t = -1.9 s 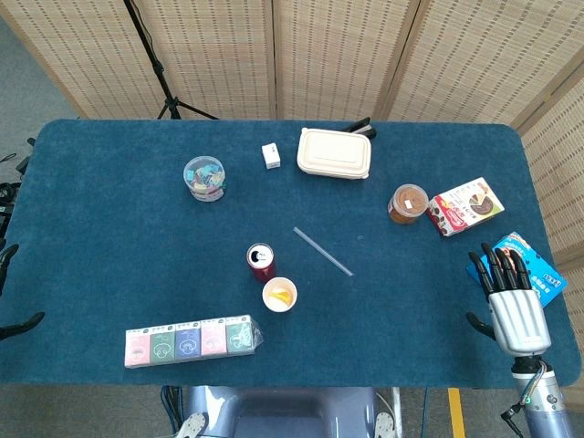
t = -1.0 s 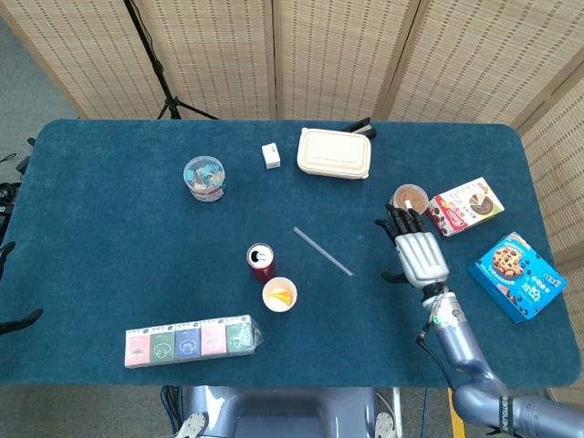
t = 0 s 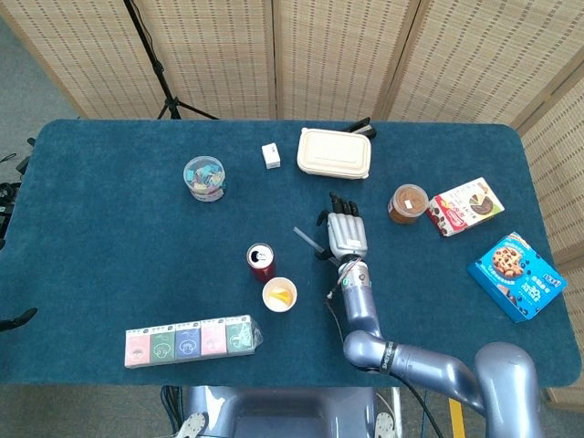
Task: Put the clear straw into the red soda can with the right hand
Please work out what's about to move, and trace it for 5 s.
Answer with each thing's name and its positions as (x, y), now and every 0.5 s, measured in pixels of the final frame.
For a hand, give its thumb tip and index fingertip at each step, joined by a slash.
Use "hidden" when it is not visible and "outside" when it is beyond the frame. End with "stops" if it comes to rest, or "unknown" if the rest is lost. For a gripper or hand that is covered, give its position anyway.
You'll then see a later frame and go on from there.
clear straw: (323, 252) (323, 252) (324, 250) (325, 249) (327, 245) (323, 239) (321, 227) (319, 221) (293, 228) (255, 233) (238, 228)
right robot hand: (316, 254)/(318, 224) (307, 248)/(312, 225) (305, 242)/(309, 225) (306, 240)/(309, 227) (306, 239)/(309, 229) (301, 238)/(303, 228) (300, 227)/(302, 219) (301, 218)/(302, 210) (276, 223)/(277, 215) (241, 227)/(243, 219) (224, 220)/(226, 213)

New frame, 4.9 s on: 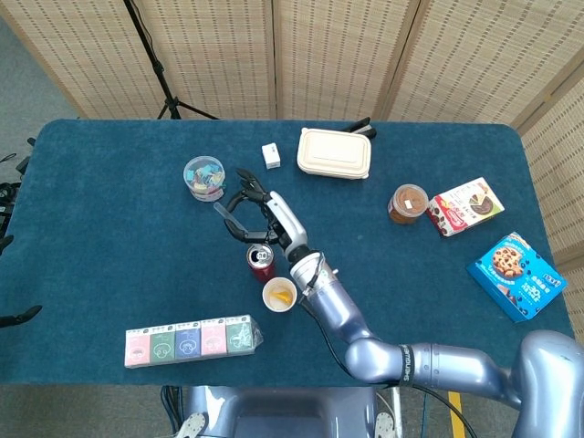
clear straw: (239, 227) (233, 230) (226, 233) (218, 238) (220, 237) (223, 236) (227, 236) (230, 237) (232, 239) (236, 243) (242, 248)
left robot hand: (41, 307)/(13, 236) (39, 305)/(9, 236) (37, 304)/(5, 235) (34, 304)/(0, 235) stops
right robot hand: (225, 220)/(227, 213) (219, 223)/(220, 215) (211, 226)/(213, 218) (204, 229)/(206, 222) (206, 230)/(208, 222) (209, 228)/(212, 220) (212, 229)/(215, 221) (216, 231)/(218, 222) (217, 233)/(220, 225) (221, 237)/(223, 229) (227, 242)/(229, 234)

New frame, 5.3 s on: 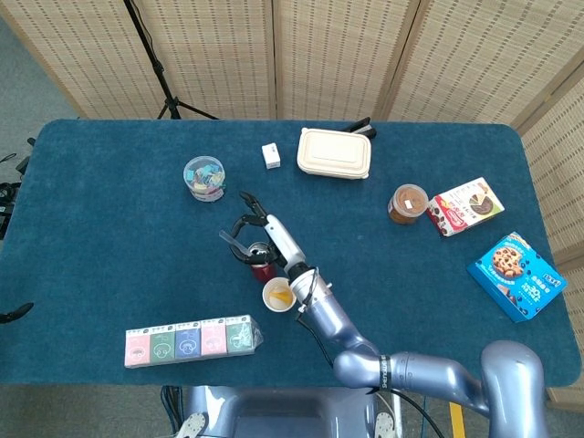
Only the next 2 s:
clear straw: (245, 251) (246, 255) (249, 256) (256, 259) (256, 261)
right robot hand: (231, 245)/(232, 237) (233, 251)/(234, 243) (235, 253)/(236, 245) (236, 254)/(231, 243) (261, 260)/(253, 218)

